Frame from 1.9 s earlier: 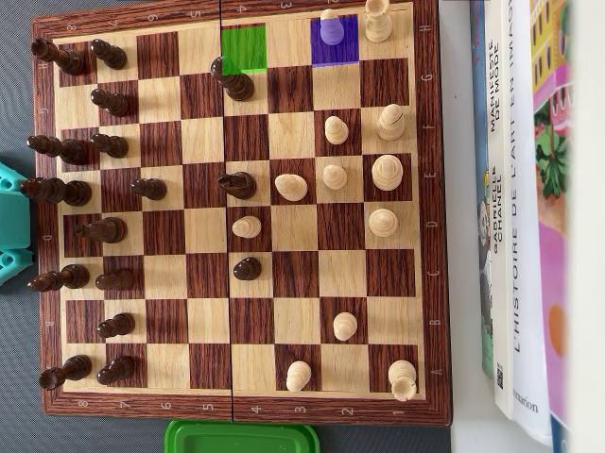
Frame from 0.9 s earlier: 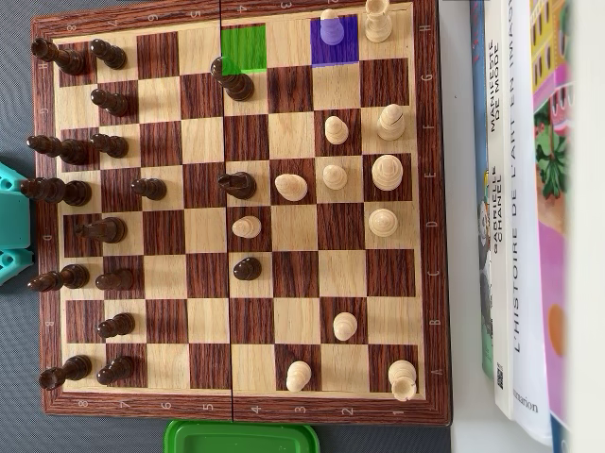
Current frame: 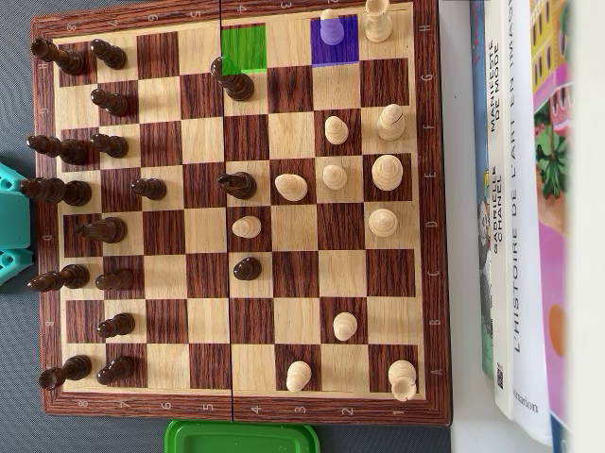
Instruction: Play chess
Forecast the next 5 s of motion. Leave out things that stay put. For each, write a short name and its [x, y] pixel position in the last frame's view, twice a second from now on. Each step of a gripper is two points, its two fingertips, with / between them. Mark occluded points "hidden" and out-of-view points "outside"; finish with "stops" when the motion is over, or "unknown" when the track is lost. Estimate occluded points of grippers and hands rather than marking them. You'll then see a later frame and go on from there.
gripper: outside outside outside outside outside outside outside outside outside/[289, 1] outside/[321, 17] outside/[332, 28]

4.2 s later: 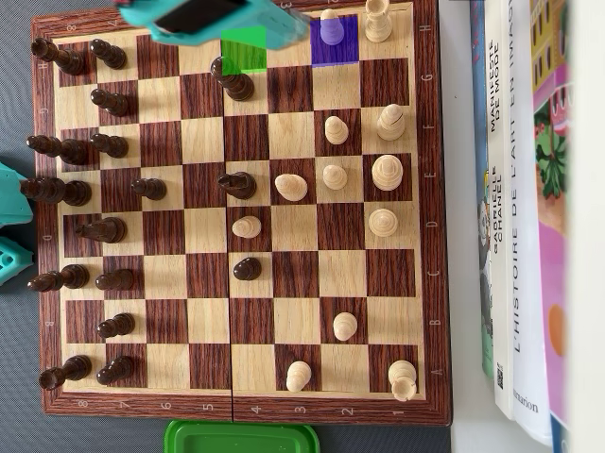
gripper: outside/[304, 12] outside/[331, 16] [332, 1]/[337, 30] [331, 5]/[336, 34] [339, 7]/[344, 35] [335, 1]/[341, 29] [335, 3]/[340, 30] [333, 13]/[338, 39] [339, 4]/[344, 31] [339, 4]/[343, 24] [339, 4]/[341, 15]

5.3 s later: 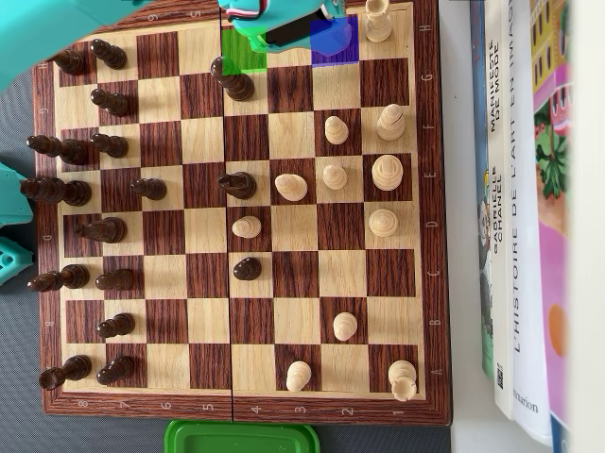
white pawn: hidden hidden [259, 27] [256, 26] [250, 24] [244, 22] [241, 24] stops
gripper: [341, 9]/[342, 16] outside/[324, 7] outside/[282, 0] [250, 3]/[250, 10] [238, 15]/[239, 22] [246, 5]/[247, 12] [246, 3]/[246, 9] [244, 15]/[244, 21] [244, 15]/[245, 26] [250, 11]/[251, 33] [250, 9]/[251, 31]

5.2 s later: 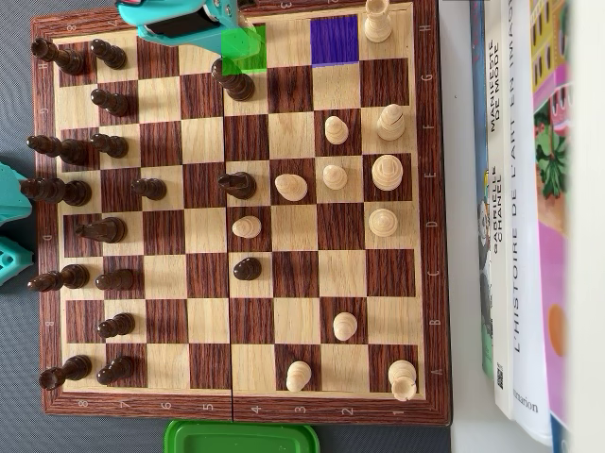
gripper: [250, 6]/[252, 29] [250, 6]/[252, 28] outside/[253, 8] outside outside/[167, 5] [5, 112]/[6, 164] outside outside outside outside outside

